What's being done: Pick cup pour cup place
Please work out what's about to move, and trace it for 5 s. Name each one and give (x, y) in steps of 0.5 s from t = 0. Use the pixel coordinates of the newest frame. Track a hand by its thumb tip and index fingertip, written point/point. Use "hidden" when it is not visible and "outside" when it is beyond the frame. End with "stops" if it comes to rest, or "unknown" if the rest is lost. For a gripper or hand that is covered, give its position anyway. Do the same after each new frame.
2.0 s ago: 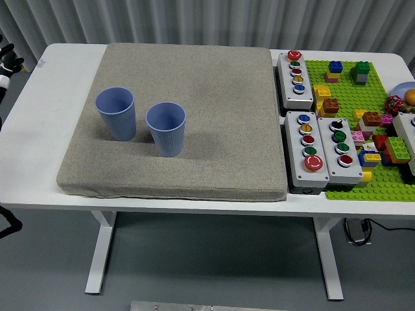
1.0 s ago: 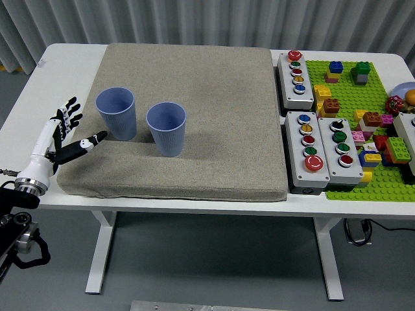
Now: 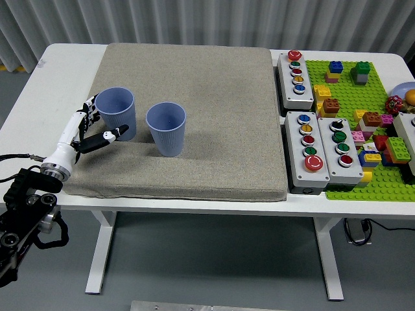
blue plastic cup: (117, 113) (117, 113) (119, 113) (121, 113) (123, 118) (121, 116) (120, 101) (128, 84) (137, 79) stops
white robot hand: (127, 127)/(102, 95) (134, 126)/(113, 97) (137, 121)/(120, 96) (141, 117)/(124, 95) (144, 121)/(124, 100) (143, 118)/(122, 98) (141, 109)/(120, 82) (145, 104)/(129, 64) (148, 101)/(142, 56) (148, 99)/(147, 55) (147, 101)/(148, 57)

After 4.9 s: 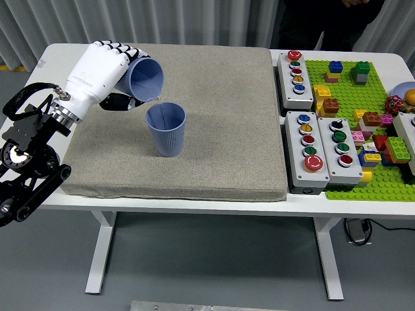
blue plastic cup: (139, 79) (139, 82) (141, 82) (141, 84) (141, 87) (142, 88) (143, 88) (143, 87) stops
white robot hand: (147, 100)/(148, 56) (144, 103)/(148, 60) (146, 103)/(152, 61) (144, 105)/(152, 64) (143, 107)/(152, 66) (143, 108)/(153, 69) (143, 108)/(155, 69) (142, 107)/(155, 67) stops

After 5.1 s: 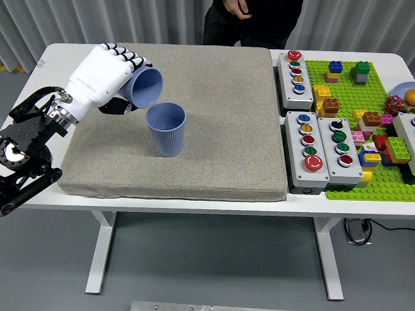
blue plastic cup: (140, 86) (102, 43) (76, 50) (90, 84) (89, 106) (89, 112) (92, 116) (94, 115) (98, 116) (97, 117) (96, 119)
white robot hand: (140, 106)/(152, 65) (124, 65)/(101, 19) (102, 53)/(66, 32) (116, 88)/(82, 66) (114, 106)/(81, 89) (113, 110)/(80, 95) (115, 115)/(83, 99) (117, 113)/(85, 98) (121, 114)/(90, 97) (120, 116)/(88, 98) (119, 119)/(84, 100)

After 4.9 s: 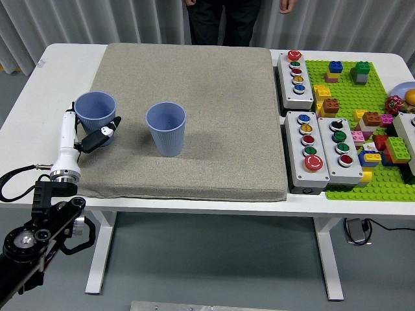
white robot hand: (120, 119)/(86, 99) (113, 122)/(77, 101) (110, 124)/(73, 97) (111, 127)/(73, 97) (104, 126)/(66, 98) (94, 124)/(55, 94) (87, 103)/(47, 71) (63, 57)/(25, 31) (18, 0)/(0, 0) outside outside

